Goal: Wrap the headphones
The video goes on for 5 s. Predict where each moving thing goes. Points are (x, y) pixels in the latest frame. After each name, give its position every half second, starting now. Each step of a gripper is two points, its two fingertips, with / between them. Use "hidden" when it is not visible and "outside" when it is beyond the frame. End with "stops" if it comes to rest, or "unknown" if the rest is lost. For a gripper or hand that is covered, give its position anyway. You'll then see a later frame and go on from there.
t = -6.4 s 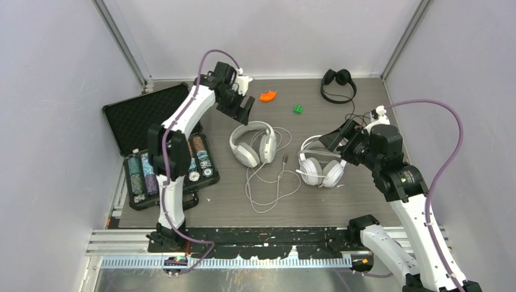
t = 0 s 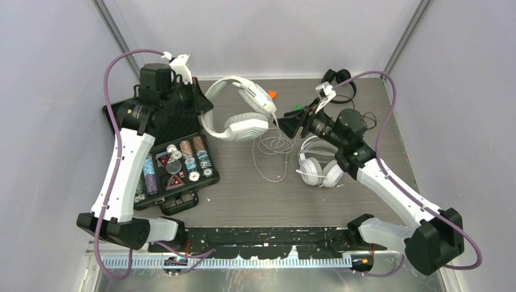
large white headphones with cable: (239, 110) (242, 118) (244, 126) (247, 133) (250, 141) (253, 149) (256, 157) (259, 165) (261, 169) (259, 161) (257, 154)
robot's left gripper: (210, 105)/(212, 105) (211, 103)/(213, 103) (214, 101)/(216, 101) (222, 100)/(223, 100) (231, 92)/(232, 92) (239, 96)/(239, 96) (248, 112)/(249, 112) (257, 144)/(258, 145) (244, 151)/(245, 152) (229, 140)/(231, 142) (225, 129)/(226, 130)
robot's right gripper: (275, 120)/(284, 114) (284, 136)/(294, 120) (276, 142)/(284, 126) (265, 138)/(270, 128) (256, 140)/(260, 132) (255, 135)/(256, 133) (255, 131)/(256, 131) (259, 128)/(259, 128) (275, 128)/(275, 128) (276, 139)/(277, 138) (274, 139)/(275, 139)

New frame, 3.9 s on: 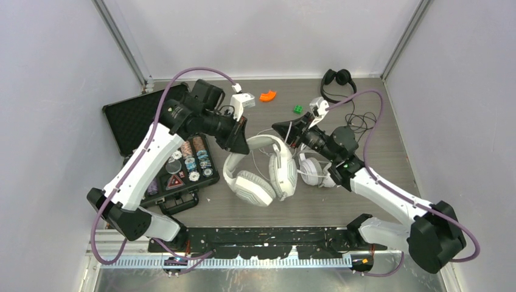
large white headphones with cable: (261, 171) (259, 163) (257, 156) (255, 148) (253, 140) (251, 133) (249, 125) (247, 117) (245, 110) (242, 102) (240, 94)
robot's left gripper: (248, 151)/(249, 152) (231, 143)/(233, 144) (226, 133)/(227, 134) (222, 125)/(223, 127) (215, 122)/(216, 124) (209, 118)/(211, 119) (200, 111)/(202, 112) (195, 103)/(197, 104) (197, 101)/(199, 102) (197, 101)/(199, 102) (196, 79)/(198, 79)
robot's right gripper: (273, 124)/(274, 124) (276, 136)/(277, 136) (276, 139)/(276, 138) (269, 139)/(269, 139) (259, 139)/(260, 138) (248, 149)/(250, 146) (247, 151)/(248, 150) (245, 151)/(248, 149) (264, 131)/(274, 121) (266, 132)/(278, 123) (263, 139)/(276, 125)

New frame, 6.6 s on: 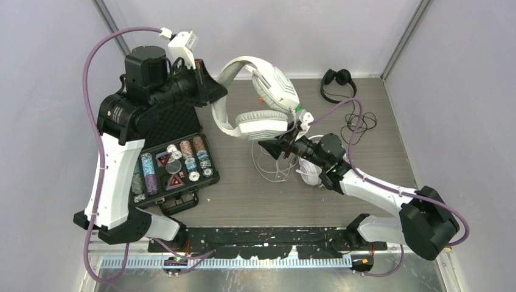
large white headphones with cable: (256, 99) (268, 119) (264, 146) (258, 168) (247, 162) (244, 155) (245, 149) (247, 138) (243, 123) (237, 101) (228, 78)
robot's left gripper: (224, 89)/(226, 90) (246, 106)/(247, 106) (253, 125)/(254, 125) (246, 140)/(247, 141) (233, 129)/(235, 131) (226, 122)/(228, 124) (223, 123)/(225, 124) (218, 117)/(220, 118) (210, 112)/(212, 112) (204, 103)/(206, 102) (196, 89)/(198, 88)
robot's right gripper: (259, 140)/(266, 130) (257, 127)/(258, 127) (255, 124)/(255, 124) (270, 130)/(271, 130) (277, 144)/(277, 144) (272, 148)/(272, 148) (258, 138)/(258, 138) (241, 140)/(243, 140) (237, 140)/(239, 139) (234, 144)/(235, 143) (232, 155)/(233, 155)

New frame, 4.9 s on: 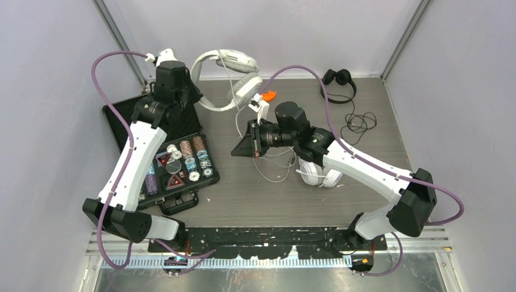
large white headphones with cable: (228, 80) (224, 66) (230, 67) (240, 69) (247, 104) (256, 141) (247, 148) (242, 147) (242, 145) (242, 143) (243, 139)
robot's left gripper: (196, 91)/(197, 90) (196, 82)/(197, 81) (192, 72)/(193, 70) (215, 79)/(216, 78) (222, 104)/(223, 103) (234, 127)/(235, 128) (231, 124)/(232, 125) (226, 115)/(227, 117) stops
robot's right gripper: (232, 154)/(233, 154) (243, 169)/(243, 169) (256, 167)/(257, 167) (266, 148)/(266, 148) (271, 130)/(271, 130) (272, 129)/(272, 129) (271, 139)/(271, 139) (271, 141)/(272, 141) (267, 138)/(268, 138) (265, 140)/(265, 140) (261, 133)/(262, 134)

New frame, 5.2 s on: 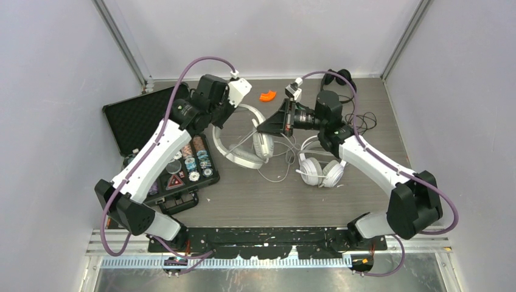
large white headphones with cable: (244, 138) (244, 132) (242, 116) (241, 105) (242, 96) (243, 88) (245, 83) (244, 80) (246, 84) (253, 95) (254, 124)
robot's left gripper: (222, 114)/(224, 115) (215, 115)/(217, 116) (211, 111)/(213, 111) (208, 107)/(210, 107) (207, 105)/(209, 104) (208, 99)/(209, 98) (209, 93)/(211, 92) (210, 92)/(211, 91) (208, 93)/(210, 92) (225, 100)/(227, 99) (234, 113)/(235, 113)
robot's right gripper: (257, 129)/(257, 130) (241, 128)/(242, 129) (238, 134)/(239, 135) (240, 140)/(242, 140) (245, 148)/(247, 147) (249, 151)/(250, 151) (251, 157)/(253, 156) (252, 165)/(253, 164) (253, 161)/(253, 161) (252, 144)/(252, 143) (260, 145)/(261, 145)

